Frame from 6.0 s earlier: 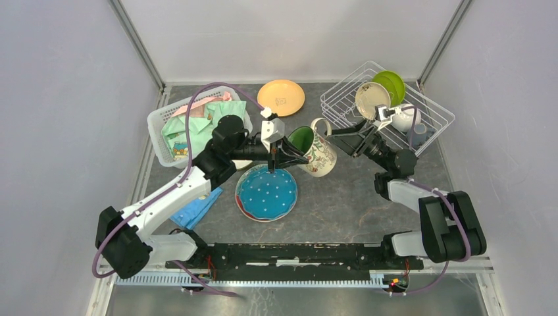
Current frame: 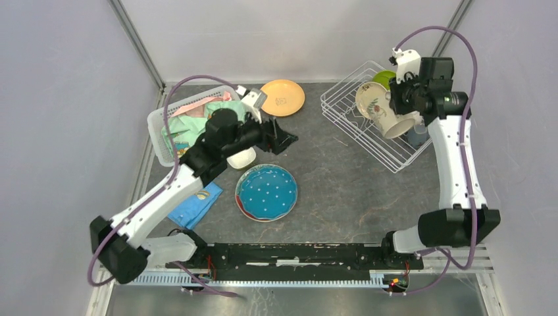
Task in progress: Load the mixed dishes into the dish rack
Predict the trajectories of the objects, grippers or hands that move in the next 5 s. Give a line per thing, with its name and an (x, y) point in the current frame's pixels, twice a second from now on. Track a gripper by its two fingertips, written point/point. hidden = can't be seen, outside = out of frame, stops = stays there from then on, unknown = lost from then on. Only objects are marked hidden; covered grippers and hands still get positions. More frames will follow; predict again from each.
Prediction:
cream floral mug: (389, 118) (378, 120) (367, 123) (356, 125) (346, 128) (335, 130) (324, 132) (326, 132) (353, 121) (384, 115) (399, 133)
left gripper: (297, 138)/(292, 140) (300, 136)/(295, 138) (304, 135)/(299, 136) (307, 133)/(302, 135) (310, 131)/(306, 133) (313, 130)/(309, 132) (316, 128)/(312, 130) (315, 127)/(311, 130) (302, 135)/(297, 138) (283, 152)/(278, 155) (274, 167)/(268, 171)
right gripper: (392, 106)/(398, 112) (381, 108)/(387, 113) (370, 109)/(375, 114) (359, 110)/(364, 115) (347, 111)/(352, 116) (336, 112)/(340, 117) (325, 113)/(329, 118) (328, 112)/(331, 117) (355, 102)/(359, 107) (382, 96)/(387, 101) (393, 114)/(398, 118)

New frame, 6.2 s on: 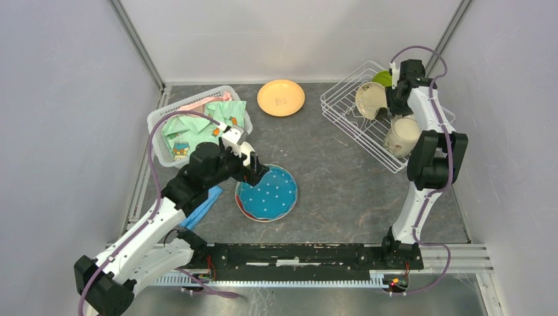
green bowl with white inside: (242, 156) (242, 156) (242, 156) (242, 156) (242, 156) (242, 156) (250, 153) (265, 147) (280, 140) (295, 134) (299, 138)
left gripper: (269, 168)/(264, 175) (265, 168)/(260, 175) (260, 167)/(256, 175) (258, 165)/(253, 172) (257, 162)/(251, 165) (257, 160)/(248, 159) (262, 155)/(255, 153) (273, 147)/(267, 147) (285, 139)/(279, 140) (296, 132)/(292, 133) (295, 133)/(291, 135)
right gripper: (389, 114)/(395, 117) (380, 120)/(387, 122) (371, 127)/(379, 127) (360, 138)/(369, 137) (353, 146)/(361, 145) (346, 154)/(353, 153) (340, 154)/(343, 158) (332, 149)/(330, 160) (325, 144)/(317, 163) (318, 139)/(304, 166) (319, 139)/(305, 164)

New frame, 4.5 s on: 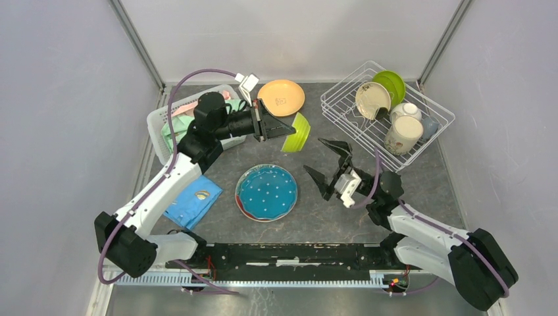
green bowl with white inside: (296, 134) (299, 138) (302, 142) (304, 147) (307, 151) (310, 155) (312, 160) (315, 164) (318, 169) (320, 173) (323, 177)
left gripper: (296, 131)/(293, 133) (295, 133)/(291, 135) (294, 135)/(290, 137) (293, 138)/(288, 140) (291, 140)/(286, 142) (290, 142)/(284, 144) (289, 144)/(283, 146) (287, 146)/(281, 149) (286, 148)/(279, 151) (285, 151)/(278, 153) (283, 153)/(276, 155)
right gripper: (317, 139)/(303, 166) (319, 139)/(305, 164) (320, 139)/(307, 162) (322, 139)/(308, 161) (323, 139)/(310, 159) (325, 139)/(312, 157) (326, 139)/(313, 156) (328, 139)/(315, 154) (329, 139)/(316, 152) (330, 140)/(318, 151) (332, 140)/(320, 149)

